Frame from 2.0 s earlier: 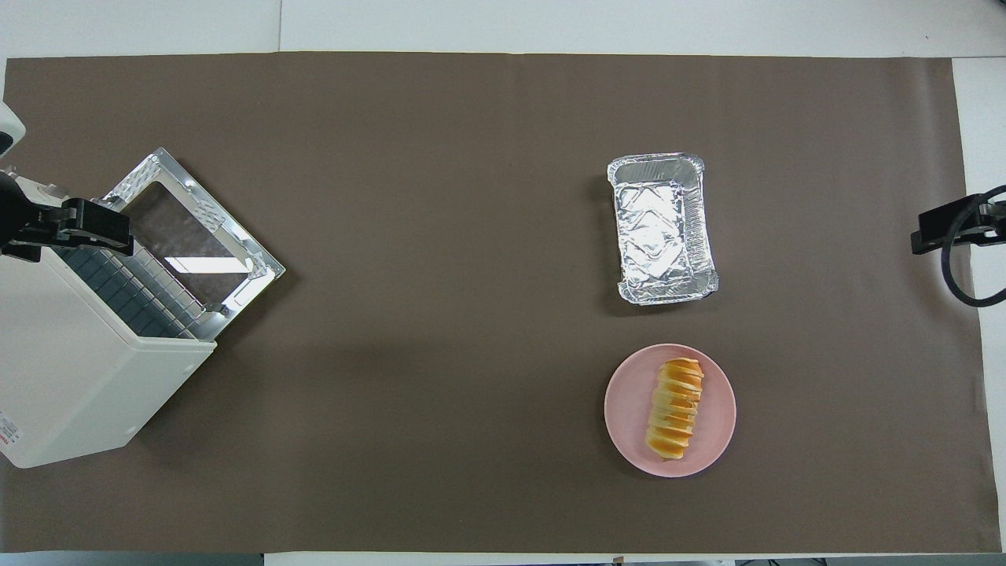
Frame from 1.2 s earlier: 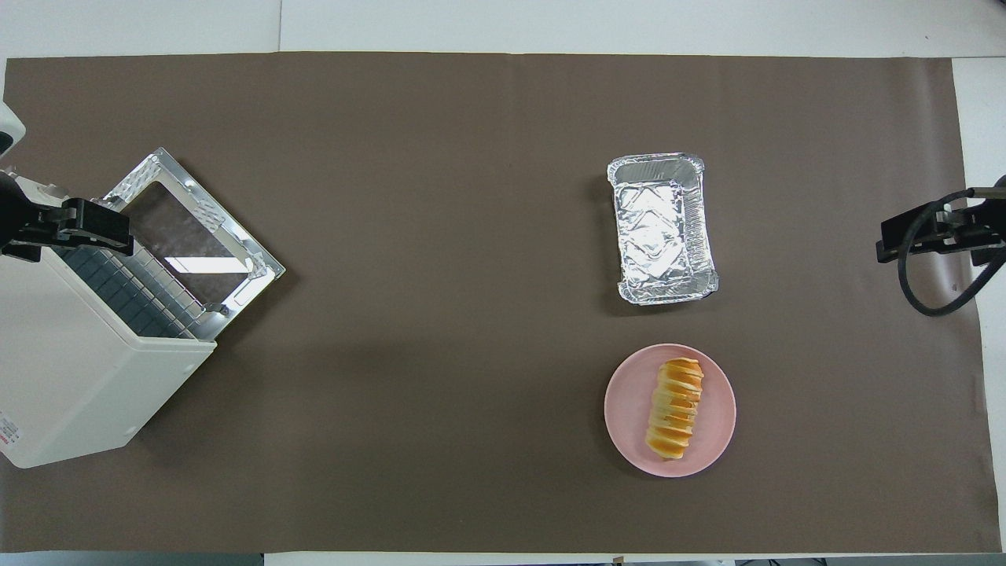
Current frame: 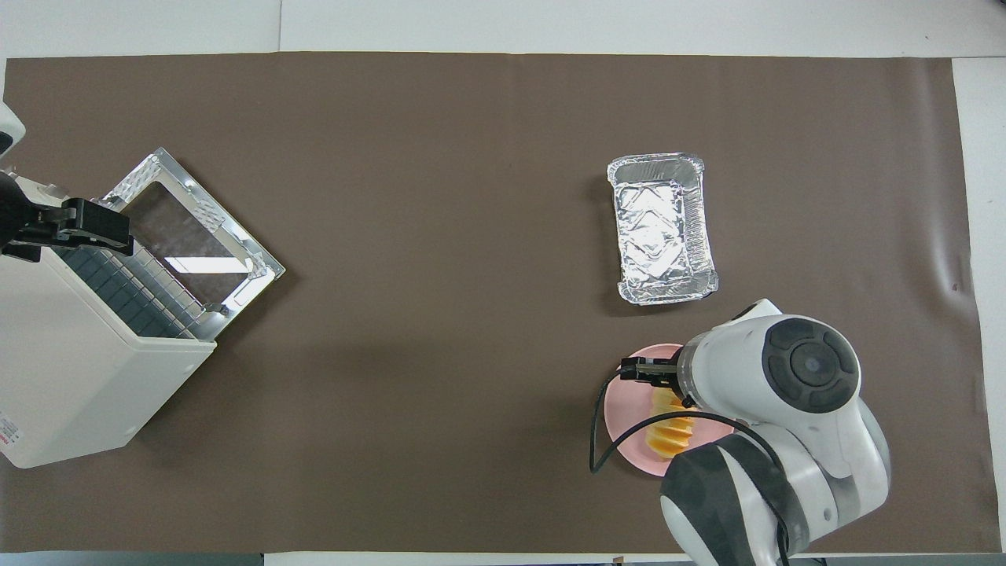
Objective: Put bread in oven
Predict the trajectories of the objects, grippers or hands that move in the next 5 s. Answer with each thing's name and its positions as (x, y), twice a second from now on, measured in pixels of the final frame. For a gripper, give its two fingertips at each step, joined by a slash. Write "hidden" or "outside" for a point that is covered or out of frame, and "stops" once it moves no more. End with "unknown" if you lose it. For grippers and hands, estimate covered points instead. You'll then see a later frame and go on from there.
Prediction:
ridged golden bread roll: (674, 407) (674, 407) (674, 407) (674, 407) (683, 397) (745, 320) (698, 251) (665, 226) (649, 225) stops
robot's right gripper: (701, 384)/(641, 376) (710, 398)/(653, 384) (699, 403)/(661, 393) (682, 399)/(672, 396) (693, 384)/(689, 383) (756, 280)/(752, 280) (704, 222)/(700, 222) (672, 218)/(669, 218) (670, 215)/(654, 217) (738, 200)/(681, 207) (743, 220)/(692, 223)

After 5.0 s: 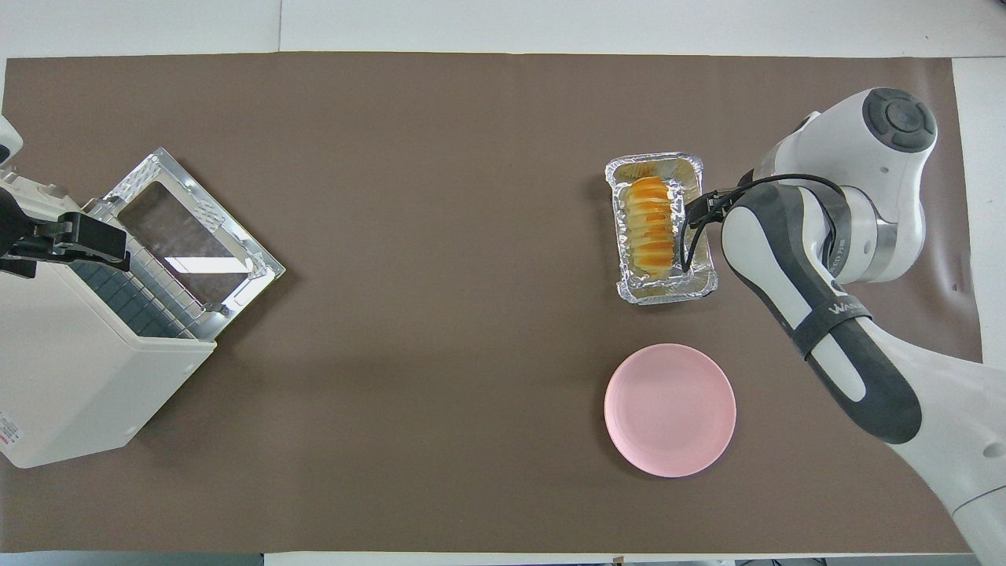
ridged golden bread roll: (649, 225) (654, 226) (658, 217) (594, 189) (473, 209) (416, 223) (409, 231) stops
aluminium foil tray: (662, 228) (668, 229) (667, 219) (599, 192) (473, 212) (416, 227) (409, 236) stops
robot's left gripper: (119, 260)/(30, 267) (119, 260)/(30, 267) (118, 260)/(30, 267) (118, 260)/(30, 267) (119, 260)/(30, 267) (119, 260)/(30, 267) (119, 262)/(30, 269) (143, 259)/(54, 265) (369, 210)/(297, 220) (465, 209)/(406, 218) (474, 224)/(421, 233)
robot's right gripper: (742, 221)/(691, 223) (720, 236)/(696, 237) (703, 225)/(703, 225) (635, 196)/(634, 196) (498, 225)/(497, 225) (442, 249)/(441, 249) (484, 233)/(453, 235) (625, 185)/(557, 186) (887, 243)/(814, 245) (966, 267)/(878, 272) (964, 246)/(876, 252)

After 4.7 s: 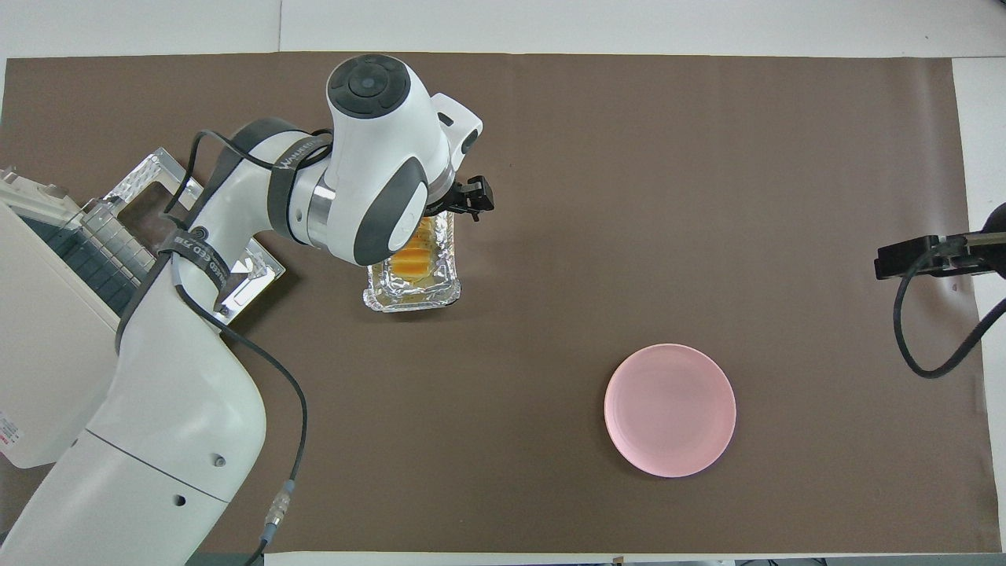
ridged golden bread roll: (409, 231) (405, 232) (372, 239) (264, 228) (162, 224) (116, 248) (117, 268) (110, 282) stops
aluminium foil tray: (409, 236) (405, 237) (370, 245) (259, 235) (153, 233) (112, 254) (114, 270) (107, 281) stops
robot's left gripper: (479, 221)/(423, 229) (466, 229)/(430, 235) (439, 235)/(438, 235) (286, 192)/(285, 193) (173, 185)/(172, 186) (146, 211)/(146, 212) (150, 236)/(150, 237) (146, 252)/(146, 253) (145, 258)/(144, 258) (160, 231)/(117, 258) (153, 176)/(89, 208)
robot's right gripper: (974, 250)/(884, 256) (966, 246)/(877, 252) (949, 250)/(863, 251) stops

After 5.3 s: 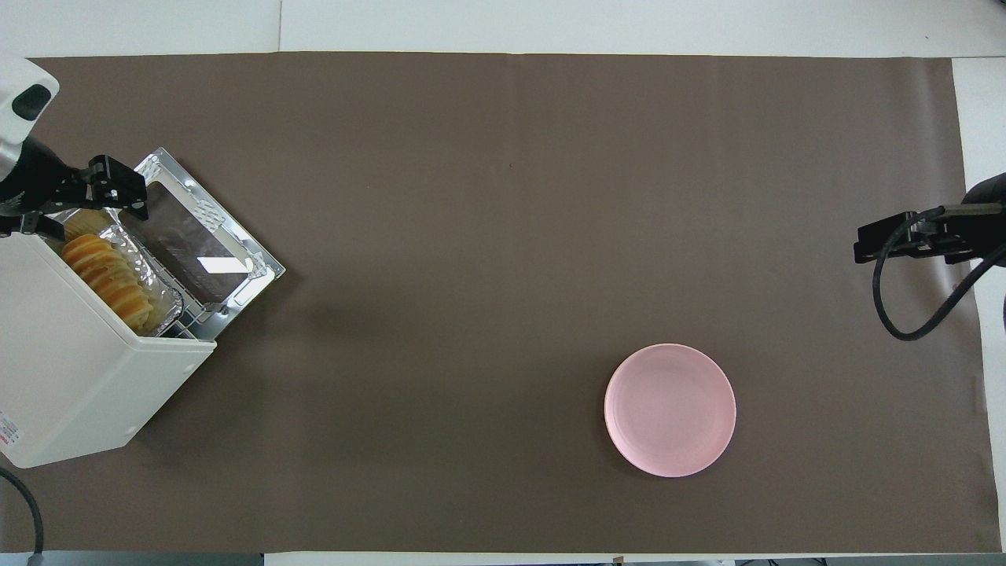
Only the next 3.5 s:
robot's left gripper: (137, 211)/(59, 232) (146, 257)/(63, 266) (141, 261)/(58, 270) (142, 276)/(57, 285) (127, 287)/(40, 296) (138, 286)/(54, 293) (134, 286)/(48, 293) (130, 287)/(44, 293)

